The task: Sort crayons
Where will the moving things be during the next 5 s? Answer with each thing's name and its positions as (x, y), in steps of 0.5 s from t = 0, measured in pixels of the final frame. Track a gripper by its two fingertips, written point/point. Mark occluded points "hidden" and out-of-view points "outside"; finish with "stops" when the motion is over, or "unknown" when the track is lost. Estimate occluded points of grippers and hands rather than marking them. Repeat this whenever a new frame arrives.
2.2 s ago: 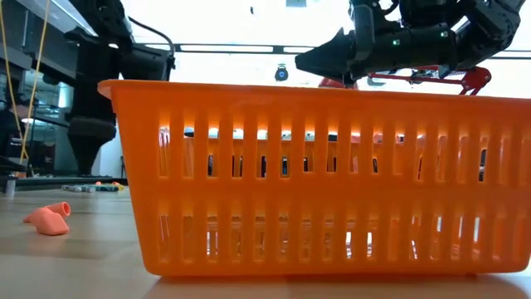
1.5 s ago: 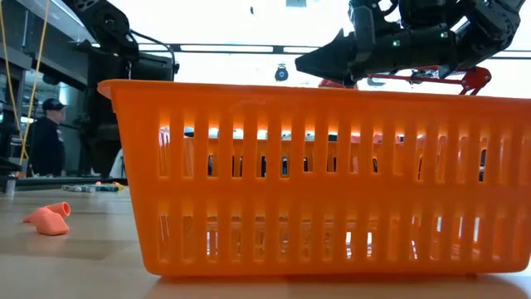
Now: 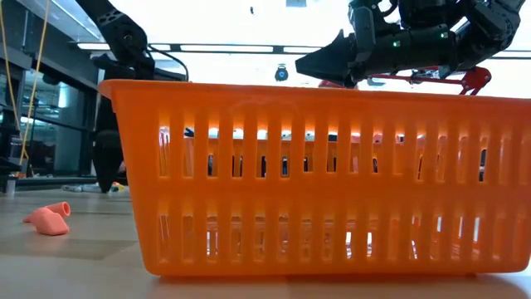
gray crayon: (88, 189) (89, 189) (91, 189) (92, 189) (93, 189) (92, 189) hidden hidden (232, 59) (236, 56) hidden
white crayon: (73, 189) (73, 189) (73, 189) (73, 189) (72, 189) (17, 190) (22, 193) (27, 194) stops
robot's left gripper: (104, 187)/(105, 191) (106, 174)/(104, 176) (109, 175)/(99, 176) (102, 182)/(86, 183) (110, 191)/(94, 194) (100, 193)/(98, 193) (146, 171)/(146, 171) (235, 74)/(235, 74) (232, 45)/(232, 45) (251, 49)/(251, 49) (278, 106)/(278, 106)

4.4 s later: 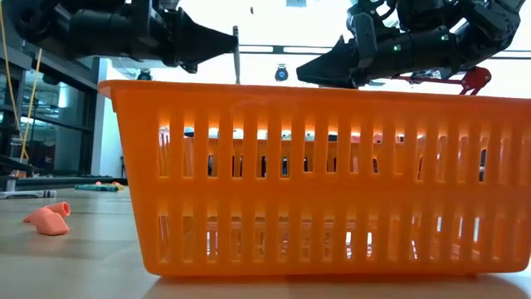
gray crayon: (236, 56) hidden hidden (290, 71) (279, 79) (266, 89) hidden hidden hidden hidden hidden
robot's left gripper: (239, 43)/(239, 43) (277, 99)/(277, 99) (280, 105)/(280, 105) (293, 60)/(293, 60) (278, 53)/(278, 53) (268, 71)/(268, 70) (263, 83)/(268, 69) (263, 74)/(269, 52) (215, 119)/(220, 120) (95, 183)/(97, 188) (50, 183)/(49, 189)
robot's right gripper: (297, 72)/(298, 76) (297, 72)/(298, 76) (297, 72)/(298, 76) (297, 73)/(298, 77) (298, 77)/(299, 81) (297, 76)/(299, 80) (297, 76)/(299, 80) (297, 76)/(298, 80) (297, 76)/(298, 80) (298, 83)/(299, 87) (298, 85)/(300, 88)

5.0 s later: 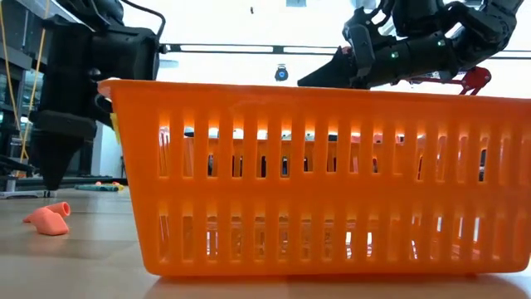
white crayon: (27, 194) hidden hidden (245, 80) (257, 63) (290, 33) hidden hidden hidden hidden hidden
robot's left gripper: (50, 183)/(49, 189) (31, 203)/(30, 210) (98, 193)/(98, 194) (241, 91)/(241, 91) (265, 44)/(265, 44) (302, 10)/(302, 10) (277, 90)/(277, 90) (283, 104)/(285, 101) (281, 93)/(289, 74) (261, 65)/(267, 55) (255, 64)/(254, 55)
robot's right gripper: (298, 85)/(300, 88) (299, 88)/(300, 92) (299, 89)/(300, 93) (297, 83)/(299, 87) (296, 57)/(295, 62) (297, 41)/(295, 46) (301, 42)/(299, 46) (301, 42)/(299, 47) (301, 44)/(299, 49) (300, 55)/(300, 60) (306, 94)/(310, 100)

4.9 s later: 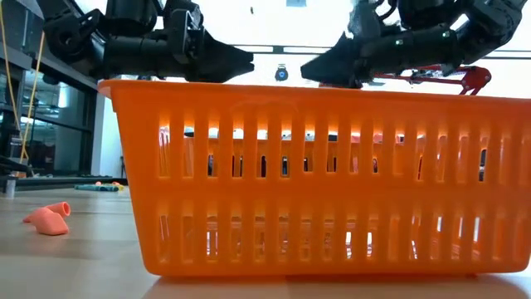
gray crayon: hidden hidden hidden hidden hidden hidden hidden (315, 69) (295, 72) (274, 75) hidden
robot's left gripper: (255, 66)/(254, 57) (253, 52)/(252, 42) (253, 58)/(252, 49) (253, 58)/(252, 49) (253, 59)/(252, 49) (251, 71)/(250, 63) (243, 56)/(243, 46) (243, 55)/(244, 45) (243, 58)/(243, 47) (243, 57)/(243, 48) (242, 65)/(242, 56)
robot's right gripper: (301, 72)/(302, 78) (350, 144)/(358, 145) (350, 184)/(359, 185) (353, 191)/(361, 191) (364, 193)/(365, 193) (366, 158)/(366, 158) (334, 100)/(334, 100) (301, 50)/(301, 50) (308, 19)/(308, 19) (295, 37)/(294, 37) (261, 123)/(261, 123)

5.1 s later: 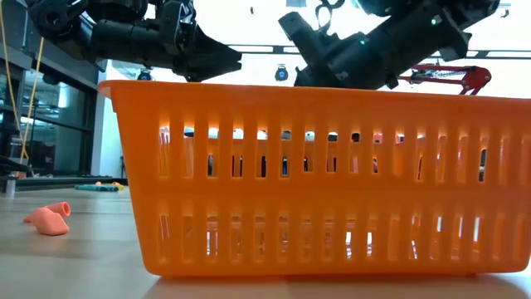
robot's right gripper: (270, 129)/(270, 129) (273, 122)/(277, 128) (286, 73)/(301, 95) (399, 156)/(416, 153) (426, 179)/(440, 171) (448, 183)/(449, 183) (444, 188)/(450, 184) (447, 190)/(452, 187) (443, 192)/(448, 190) (443, 193)/(448, 191) (451, 202)/(455, 200)

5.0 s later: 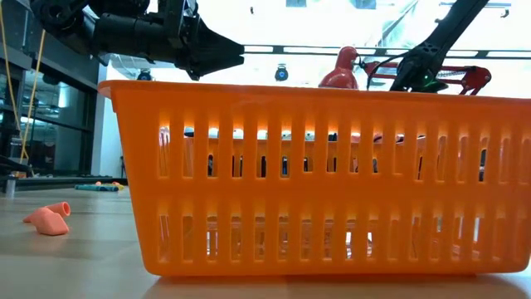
robot's left gripper: (245, 59)/(245, 50) (245, 59)/(245, 50) (245, 59)/(245, 50) (245, 59)/(245, 50) (244, 63)/(244, 55) (246, 58)/(246, 48) (246, 57)/(246, 48) (246, 57)/(246, 48) (246, 57)/(246, 48) (245, 63)/(246, 55) (228, 58)/(228, 48)
robot's right gripper: (451, 202)/(455, 200) (457, 200)/(458, 200) (457, 191)/(457, 191) (454, 187)/(454, 187) (437, 147)/(437, 147) (430, 171)/(431, 171) (416, 179)/(424, 177) (416, 196)/(424, 192) (428, 203)/(429, 203) (431, 189)/(431, 189) (363, 145)/(363, 145)

